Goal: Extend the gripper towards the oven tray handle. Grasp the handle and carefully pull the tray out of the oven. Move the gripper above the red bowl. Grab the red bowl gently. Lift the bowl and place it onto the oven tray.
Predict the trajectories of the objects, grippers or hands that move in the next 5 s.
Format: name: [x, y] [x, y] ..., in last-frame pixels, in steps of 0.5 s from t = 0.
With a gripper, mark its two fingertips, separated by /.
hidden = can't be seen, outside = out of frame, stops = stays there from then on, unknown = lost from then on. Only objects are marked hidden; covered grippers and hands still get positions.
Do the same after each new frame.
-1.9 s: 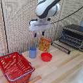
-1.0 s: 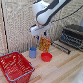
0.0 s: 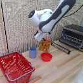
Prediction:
dark metal oven tray: [74, 36] [74, 36] [74, 36] [74, 36] [74, 36] [74, 36] [74, 36] [74, 36] [74, 36] [73, 36] [72, 37]
gripper: [50, 34]/[45, 40] [56, 32]/[52, 38] [63, 30]/[58, 36] [69, 30]/[65, 36] [71, 31]/[67, 37] [72, 34]/[68, 39] [74, 35]/[69, 40] [74, 36]/[70, 41] [74, 38]/[71, 41] [73, 38]/[73, 38] [71, 39]/[70, 39]

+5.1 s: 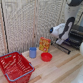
yellow and red food box: [45, 45] [45, 45] [42, 47] [42, 48] [41, 50] stops
gripper: [70, 39]/[69, 40] [64, 41]/[64, 41] [63, 40]/[61, 42] [62, 31]/[59, 36] [59, 29]/[55, 34] [57, 30]/[53, 35] [56, 32]/[51, 36] [56, 35]/[49, 39] [56, 43]/[49, 46] [58, 53]/[50, 54] [58, 53]/[51, 53]

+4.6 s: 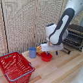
red bowl: [47, 57] [47, 57] [47, 57] [47, 57] [47, 56] [48, 52] [48, 47] [49, 41] [51, 34] [56, 29] [61, 29]
gripper: [58, 53]/[50, 54] [58, 53]/[51, 53] [58, 56]/[50, 57] [56, 57]/[52, 57] [54, 56]/[53, 56] [54, 53]/[54, 53] [56, 46]/[55, 46] [56, 41]/[56, 41] [56, 35]/[56, 35] [62, 29]/[62, 29] [68, 29]/[67, 29]

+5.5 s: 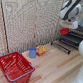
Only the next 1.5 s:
red bowl: [64, 32] [64, 34] [66, 34] [67, 35]
gripper: [70, 32]/[70, 32] [70, 34]/[70, 34] [72, 35]/[72, 35] [72, 35]/[72, 35]

